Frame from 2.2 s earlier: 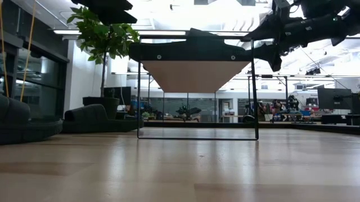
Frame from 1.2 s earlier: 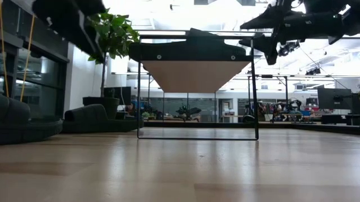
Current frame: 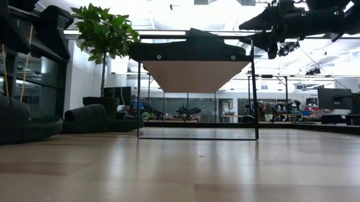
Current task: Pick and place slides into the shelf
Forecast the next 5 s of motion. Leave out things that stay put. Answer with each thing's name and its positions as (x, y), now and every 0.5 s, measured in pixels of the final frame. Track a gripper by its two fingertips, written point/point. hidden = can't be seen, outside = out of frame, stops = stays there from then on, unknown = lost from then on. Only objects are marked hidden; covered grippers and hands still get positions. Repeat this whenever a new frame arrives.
black slide sandal: (25, 123) (25, 123) (25, 123) (25, 123) (25, 123) (25, 123) (26, 123) (27, 122) (28, 122) (32, 118) (37, 98)
robot's left gripper: (73, 49)/(39, 44) (60, 55)/(22, 44) (33, 60)/outside (6, 77)/outside (15, 85)/outside (20, 57)/outside (14, 65)/outside (21, 61)/outside (31, 71)/outside (41, 80)/(25, 98) (35, 87)/(33, 89)
robot's right gripper: (238, 28)/(239, 39) (239, 30)/(239, 42) (239, 33)/(239, 44) (239, 38)/(240, 49) (240, 39)/(240, 51) (240, 41)/(241, 52) (240, 41)/(241, 52) (240, 41)/(241, 52) (240, 41)/(241, 52) (240, 44)/(242, 55) (240, 44)/(242, 55)

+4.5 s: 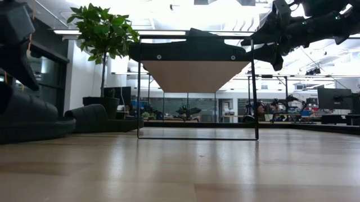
black slide sandal: (32, 118) (37, 98) (41, 79) (46, 59) (94, 25) (105, 17) (100, 17) (93, 18) (95, 15) (115, 7) (132, 3)
black slide sandal: (191, 48) (191, 48) (191, 48) (191, 48) (199, 42) (201, 38) (199, 38) (197, 38) (195, 45) (193, 48) (193, 48)
robot's left gripper: (41, 80)/(25, 98) (35, 87)/(33, 89) (43, 73)/(43, 74) (68, 33)/(68, 34) (123, 6)/(123, 6) outside outside outside outside outside outside
robot's right gripper: (240, 44)/(242, 55) (240, 44)/(242, 55) (241, 29)/(239, 42) (245, 5)/(241, 20) outside/(241, 10) outside/(242, 15) (243, 5)/(242, 20) (243, 5)/(242, 20) (243, 5)/(242, 20) (243, 5)/(242, 20) outside/(238, 9)

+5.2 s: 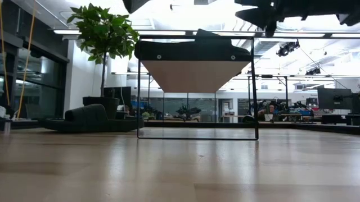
black slide sandal: (135, 4) (151, 5) (165, 6) (178, 8) (183, 9) (182, 9) (182, 10) (182, 10) (182, 10) stops
robot's left gripper: outside outside outside outside outside outside outside outside outside (181, 3)/(181, 3) (184, 2)/(184, 2)
robot's right gripper: (235, 1)/(234, 13) outside/(205, 2) outside/(202, 0) outside outside outside outside outside outside outside/(200, 12) outside/(200, 11)

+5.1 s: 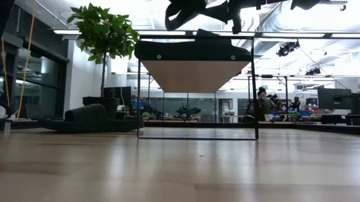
black slide sandal: (185, 11) (187, 14) (189, 18) (192, 22) (195, 27) (199, 34) (198, 48) (195, 62) (197, 67) (201, 63) (201, 63)
robot's left gripper: (184, 2)/(184, 2) (182, 3)/(183, 4) outside outside outside outside outside outside stops
robot's right gripper: outside/(200, 10) (196, 6)/(198, 12) (200, 2)/(202, 7) (220, 1)/(220, 6) (224, 14)/(224, 16) (223, 30)/(223, 32) (212, 45)/(212, 47) (212, 58)/(213, 60) (213, 59)/(214, 61) (224, 60)/(225, 62) (222, 64)/(223, 69)

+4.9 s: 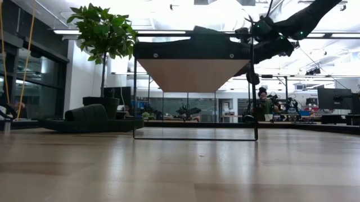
robot's left gripper: outside outside outside outside outside (115, 20)/(115, 21) (109, 44)/(108, 46) (95, 43)/(93, 46) (95, 33)/(95, 34) (89, 46)/(93, 41) (83, 62)/(89, 57)
robot's right gripper: (222, 65)/(223, 68) (221, 61)/(224, 73) (224, 62)/(228, 75) (226, 51)/(229, 62) (225, 26)/(225, 39) (219, 12)/(217, 28) outside/(211, 16) outside/(213, 7) outside/(213, 7) outside/(214, 10) outside/(213, 7)

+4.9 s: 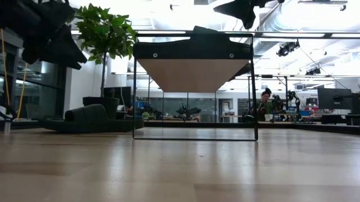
robot's left gripper: (84, 60)/(89, 55) (78, 73)/(84, 68) (77, 79)/(84, 74) (71, 99)/(78, 93) (68, 102)/(75, 95) (67, 102)/(74, 96) (66, 103)/(73, 97) (70, 103)/(78, 98) (71, 109)/(79, 105) (75, 107)/(83, 102) (78, 106)/(86, 101)

